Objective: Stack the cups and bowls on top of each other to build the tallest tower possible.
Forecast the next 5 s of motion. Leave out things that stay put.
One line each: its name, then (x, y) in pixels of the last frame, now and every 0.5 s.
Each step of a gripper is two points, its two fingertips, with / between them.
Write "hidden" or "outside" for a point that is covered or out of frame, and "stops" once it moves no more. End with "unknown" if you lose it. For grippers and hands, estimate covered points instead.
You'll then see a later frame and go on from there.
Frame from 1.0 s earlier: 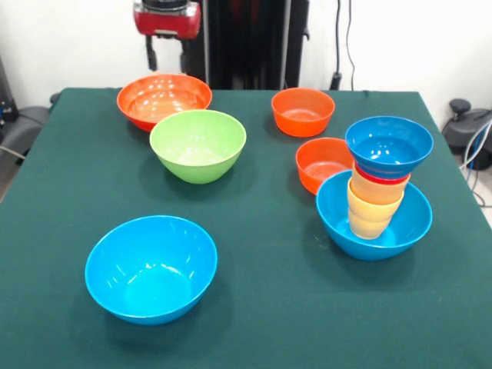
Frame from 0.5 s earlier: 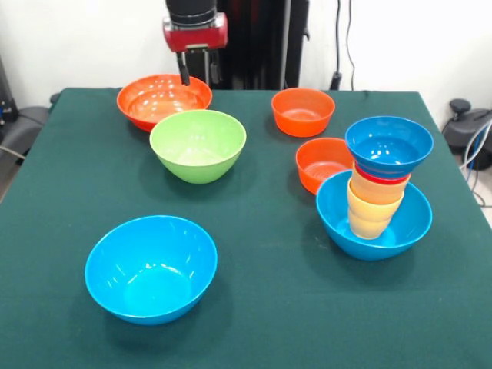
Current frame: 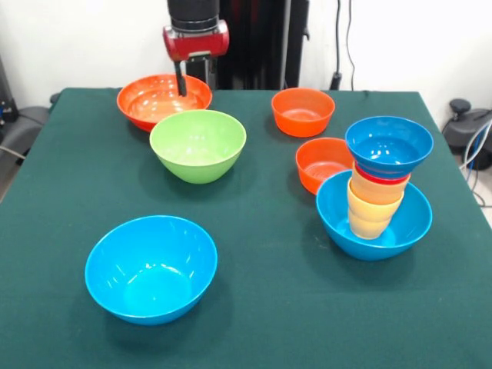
green bowl: (198, 146) (198, 146) (198, 146) (198, 146) (198, 146) (198, 146) (198, 146) (199, 147) (202, 137) (201, 111) (191, 46)
gripper: (215, 88)/(193, 91) (210, 103)/(187, 107) (205, 115)/(181, 119) (187, 123)/(162, 127) (174, 126)/(150, 131) (172, 141)/(148, 146) (184, 153)/(161, 159) (177, 156)/(172, 158) (178, 157)/(173, 158) (167, 118)/(167, 118) (158, 50)/(158, 50)

